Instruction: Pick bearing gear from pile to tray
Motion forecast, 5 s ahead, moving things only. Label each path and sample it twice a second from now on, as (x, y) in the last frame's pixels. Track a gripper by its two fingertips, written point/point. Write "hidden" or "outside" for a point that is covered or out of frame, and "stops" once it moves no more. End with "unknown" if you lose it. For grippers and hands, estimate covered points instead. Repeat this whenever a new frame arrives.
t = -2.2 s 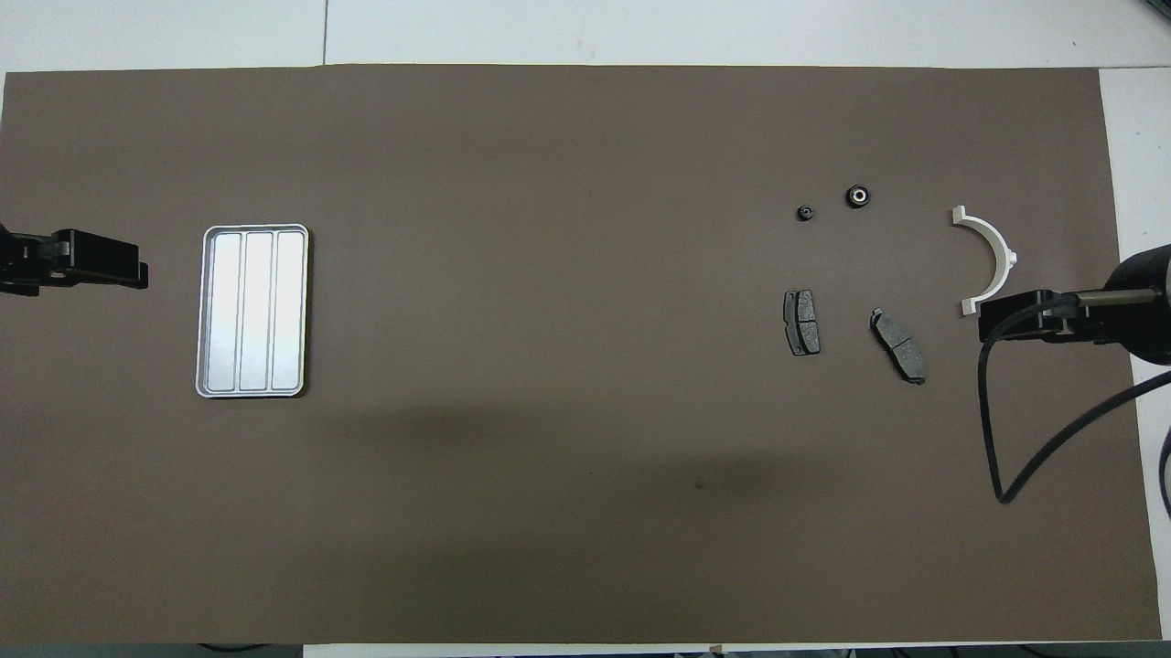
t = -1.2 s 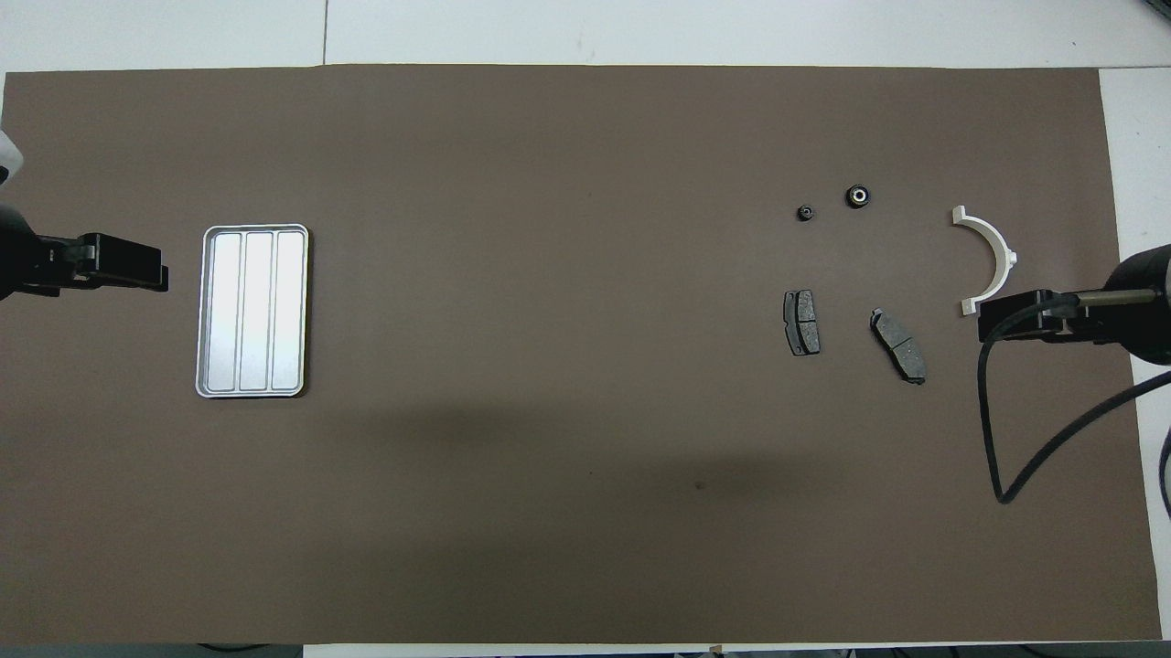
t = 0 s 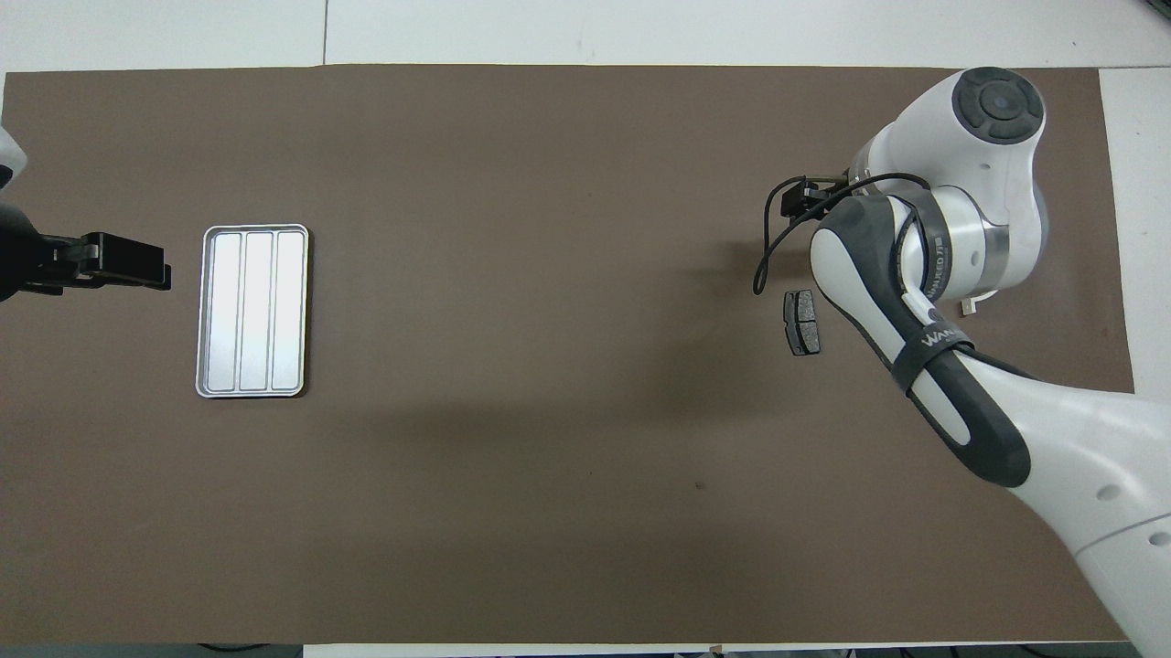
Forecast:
robot's left gripper: (157, 276)/(54, 282) (160, 277)/(57, 283) (160, 275)/(57, 281) (155, 276)/(52, 282) (156, 277)/(53, 283) (157, 279)/(55, 285) (157, 265)/(54, 271) (171, 288)/(72, 293) (177, 305)/(79, 310) stops
robot's right gripper: (860, 226)/(794, 218) (843, 218)/(782, 208) (840, 221)/(784, 208) (822, 219)/(784, 209) (813, 214)/(797, 210) (821, 222)/(806, 218) (800, 235)/(781, 229) (602, 296)/(585, 285) (527, 322)/(514, 312) (535, 316)/(522, 306) (554, 328)/(527, 306)

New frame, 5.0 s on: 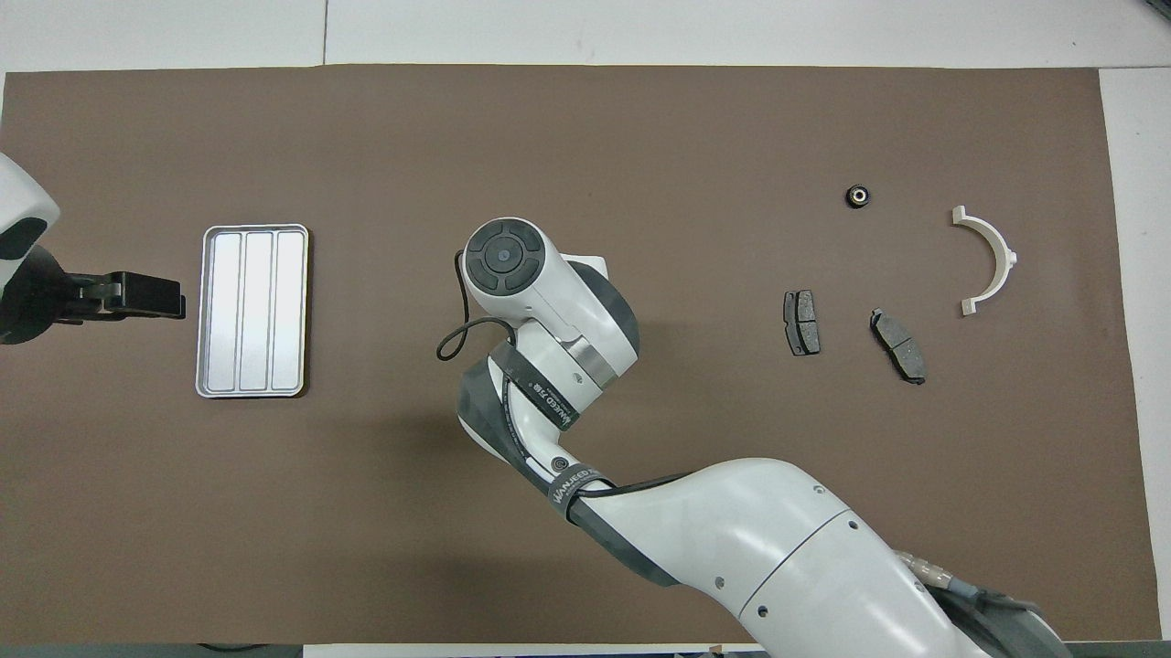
robot's left gripper: (172, 305)/(75, 312) (177, 302)/(79, 309) (409, 298)/(324, 305) (521, 302)/(451, 309) (540, 294)/(475, 301) (548, 299)/(485, 305) (563, 320)/(501, 326) (562, 317)/(499, 323) (557, 318)/(505, 323) (537, 317)/(521, 318) (406, 263)/(388, 264)
robot's right gripper: (558, 330)/(528, 305) (713, 239)/(653, 202) (906, 197)/(842, 164) (894, 209)/(837, 180) (885, 204)/(830, 175) (880, 208)/(830, 182) (864, 198)/(843, 187) (869, 207)/(848, 197) (930, 214)/(903, 205) (1013, 245)/(976, 236) (999, 257)/(959, 250)

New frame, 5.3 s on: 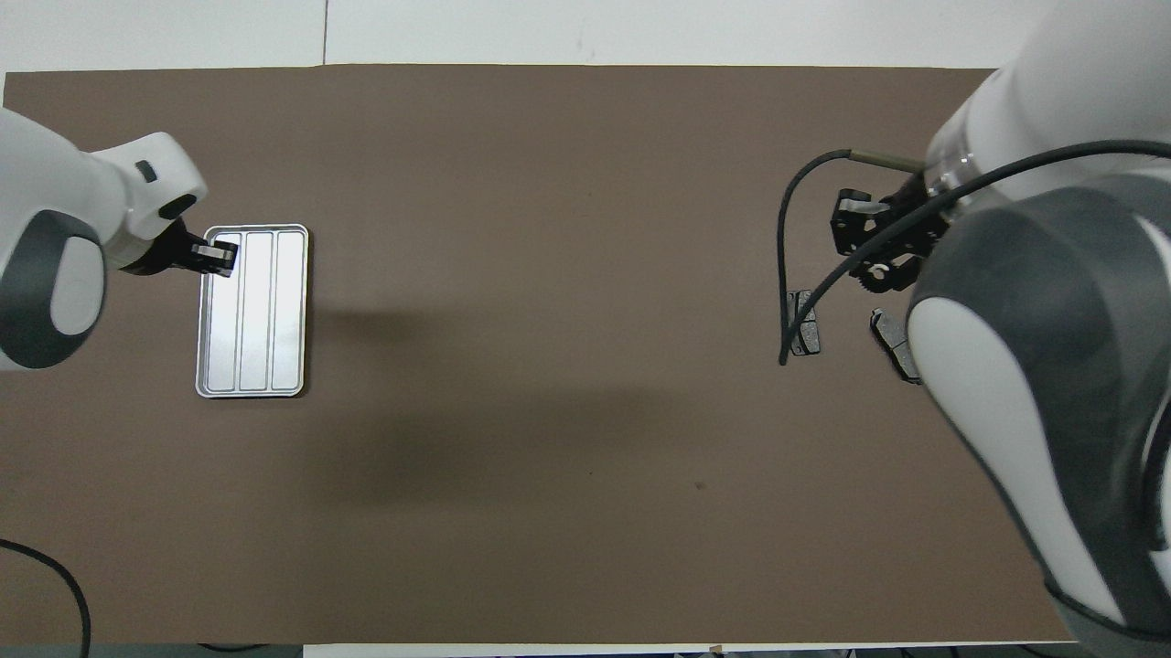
robot's left gripper: (228, 264)/(210, 262) (218, 322)/(201, 319) (238, 353)/(222, 350) (252, 356)/(235, 353) (252, 333)/(187, 320) (285, 299)/(214, 290) (395, 304)/(325, 302) (535, 359)/(470, 359) (569, 370)/(505, 372) (574, 361)/(511, 363) (571, 363)/(526, 364)
robot's right gripper: (902, 276)/(864, 266) (699, 336)/(666, 319) (576, 377)/(551, 361) (566, 377)/(546, 363) (563, 369)/(544, 356) (596, 342)/(553, 308) (740, 242)/(680, 207) (837, 214)/(770, 194) (872, 205)/(803, 191) (936, 191)/(860, 193) (1028, 222)/(936, 229)

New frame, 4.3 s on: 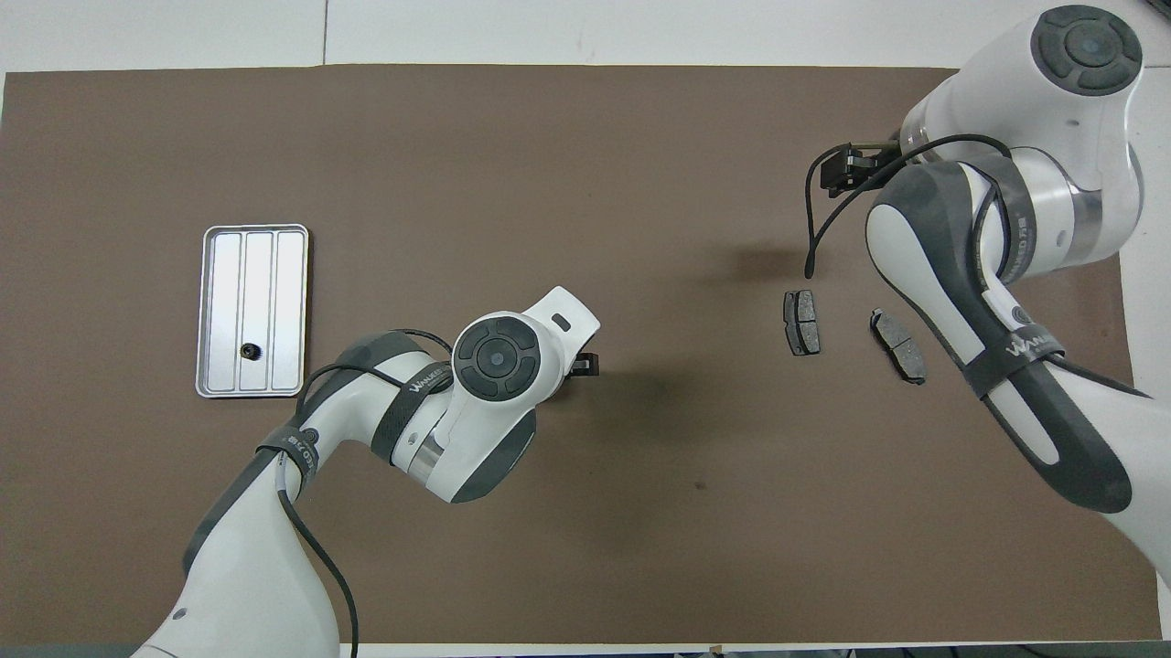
robot's left gripper: (572, 363)/(509, 365) (577, 362)/(516, 363) (560, 362)/(537, 362) (472, 308)/(448, 308) (166, 278)/(138, 273) (232, 277)/(208, 272) (251, 280)/(228, 276) (258, 284)/(236, 280) (259, 282)/(197, 272) (147, 193)/(61, 201) (97, 285)/outside
robot's right gripper: (906, 194)/(833, 190) (986, 203)/(902, 209) (1068, 252)/(966, 259) (1066, 277)/(963, 282) (1050, 291)/(950, 289) (1053, 299)/(954, 298) (1062, 300)/(961, 300) (1059, 301)/(957, 302) (1057, 302)/(955, 302) (1057, 302)/(956, 302) (1048, 303)/(948, 303)

